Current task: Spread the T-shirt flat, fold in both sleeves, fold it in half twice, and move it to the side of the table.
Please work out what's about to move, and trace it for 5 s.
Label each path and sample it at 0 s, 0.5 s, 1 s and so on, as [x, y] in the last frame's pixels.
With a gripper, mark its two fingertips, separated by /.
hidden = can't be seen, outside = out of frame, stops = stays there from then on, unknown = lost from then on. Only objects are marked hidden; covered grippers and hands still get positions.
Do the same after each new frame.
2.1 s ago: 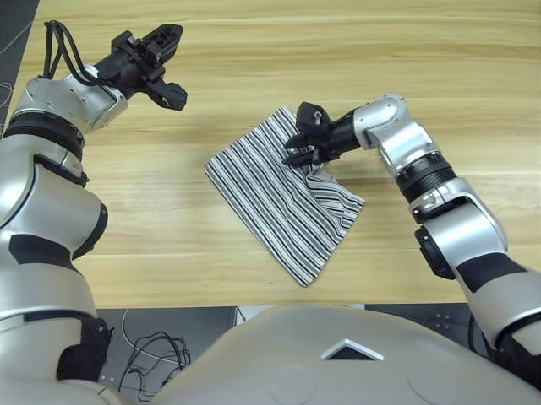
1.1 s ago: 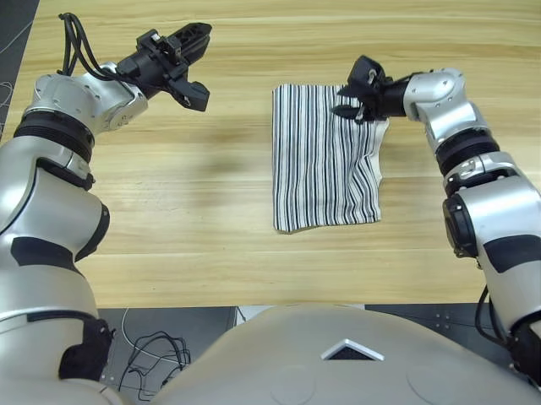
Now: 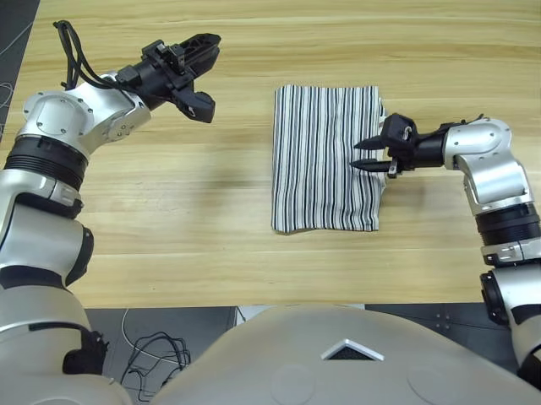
black and white striped T-shirt: [326, 159] [326, 159] [326, 159] [326, 159] [326, 159] [326, 159] [326, 159] [325, 166] [325, 182] [324, 197] [320, 180]
left gripper: [221, 37]/[219, 49] [243, 126]/[238, 144] [260, 178]/[251, 197] [275, 181]/[266, 201] [286, 174]/[280, 196] [289, 176]/[284, 192] [291, 181]/[287, 189] [288, 190]/[285, 194] [279, 207]/[277, 212] [280, 221]/[278, 226] [277, 175]/[274, 183]
right gripper: [353, 147]/[349, 164] [384, 153]/[387, 179] [376, 180]/[385, 207] [362, 179]/[370, 204] [358, 172]/[367, 197] [356, 179]/[363, 196] [354, 188]/[358, 196] [355, 201]/[359, 205] [361, 219]/[367, 226] [363, 220]/[370, 229] [363, 188]/[368, 201]

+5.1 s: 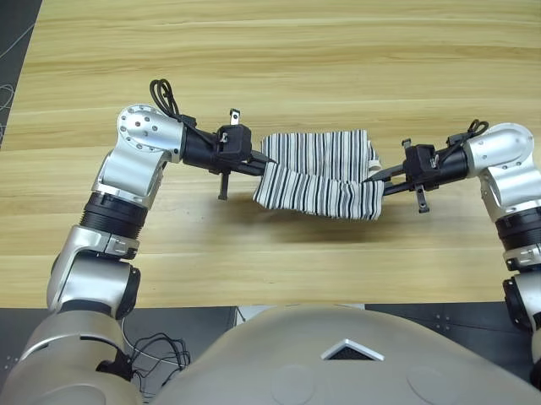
black and white striped T-shirt: [320, 175] [318, 171] [317, 166] [318, 162] [319, 159] [319, 159] [319, 159] [321, 154] [340, 149] [359, 147] [363, 137]
left gripper: [276, 163]/[273, 172] [267, 143]/[268, 151] [259, 122]/[262, 131] [267, 145]/[267, 156] [275, 168]/[272, 181] [280, 173]/[279, 185] [285, 164]/[284, 175] [281, 159]/[281, 170] [293, 150]/[292, 161] [334, 145]/[332, 158] [340, 157]/[338, 169]
right gripper: [363, 181]/[367, 194] [356, 153]/[361, 168] [349, 125]/[354, 142] [350, 110]/[351, 126] [352, 95]/[347, 110] [334, 137]/[333, 151] [321, 160]/[321, 173] [331, 141]/[329, 153] [341, 119]/[339, 133] [328, 121]/[327, 136] [331, 117]/[326, 128]

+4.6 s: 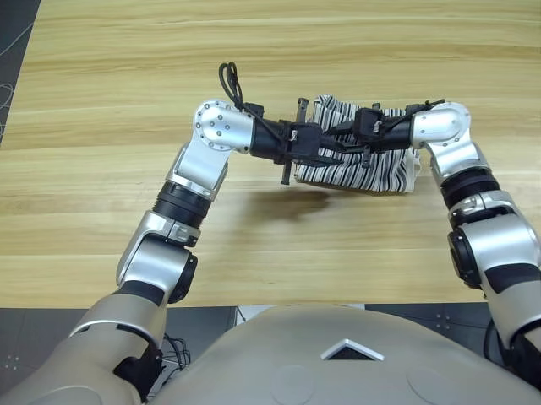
black and white striped T-shirt: [359, 147] [363, 135] [350, 151] [341, 161] [337, 156] [339, 146] [335, 144] [390, 125] [441, 113] [462, 116] [484, 120]
left gripper: [346, 149]/[342, 162] [339, 159]/[336, 171] [329, 158]/[327, 170] [323, 159]/[321, 172] [308, 129]/[309, 139] [298, 121]/[300, 131] [265, 39]/[270, 52] [208, 9]/[219, 17] [181, 8]/[196, 12] [204, 20]/[220, 27] [227, 33]/[244, 43]
right gripper: [324, 132]/[324, 147] [332, 113]/[327, 123] [316, 132]/[314, 142] [309, 129]/[309, 139] [339, 138]/[337, 150] [364, 127]/[361, 140] [353, 113]/[350, 129] [389, 110]/[385, 123] [403, 103]/[396, 116] [362, 87]/[352, 105] [322, 71]/[308, 94]

